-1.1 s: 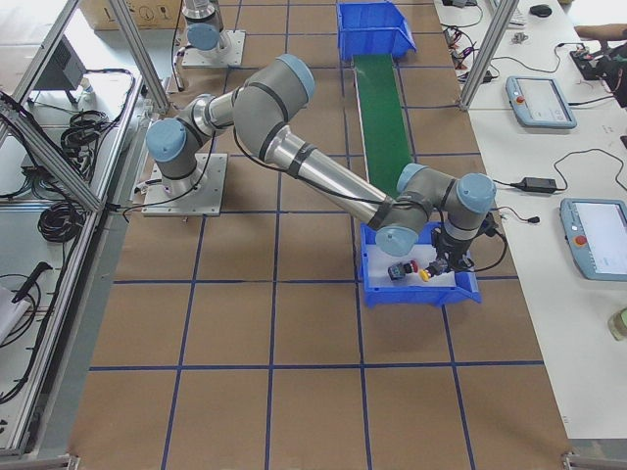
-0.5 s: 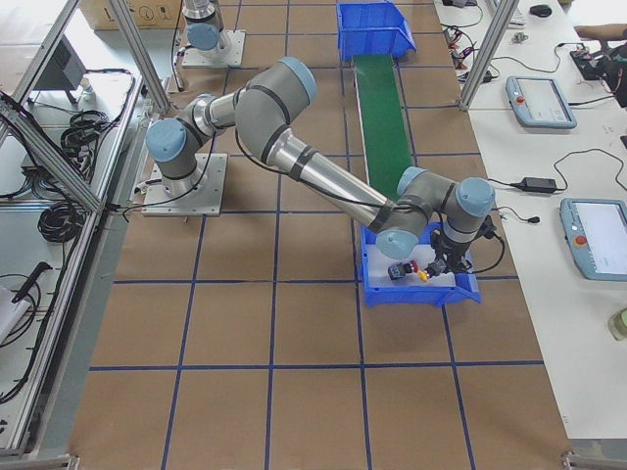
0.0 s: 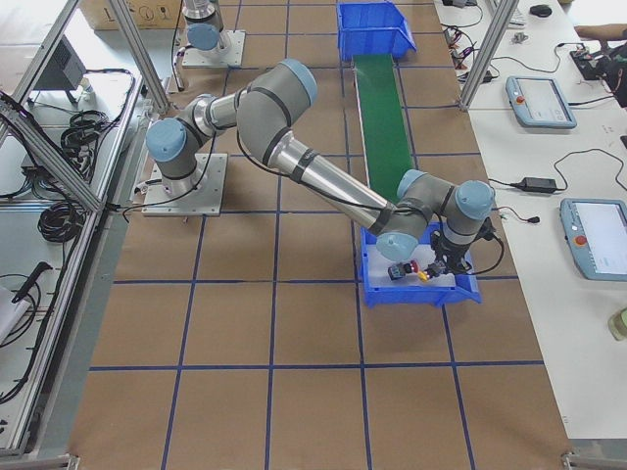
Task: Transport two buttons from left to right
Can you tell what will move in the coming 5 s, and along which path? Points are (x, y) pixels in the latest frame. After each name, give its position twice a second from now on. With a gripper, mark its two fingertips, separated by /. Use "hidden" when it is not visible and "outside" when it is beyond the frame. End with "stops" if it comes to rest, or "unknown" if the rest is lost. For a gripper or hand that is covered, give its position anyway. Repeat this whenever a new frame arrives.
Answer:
robot's right gripper: (439, 261)/(447, 272) (440, 260)/(449, 271) (439, 259)/(449, 272) (441, 258)/(451, 270) (445, 249)/(455, 260) (448, 219)/(459, 230) (451, 162)/(462, 172) (437, 110)/(445, 119) (407, 75)/(411, 84) (360, 73)/(363, 82) (343, 70)/(346, 83)

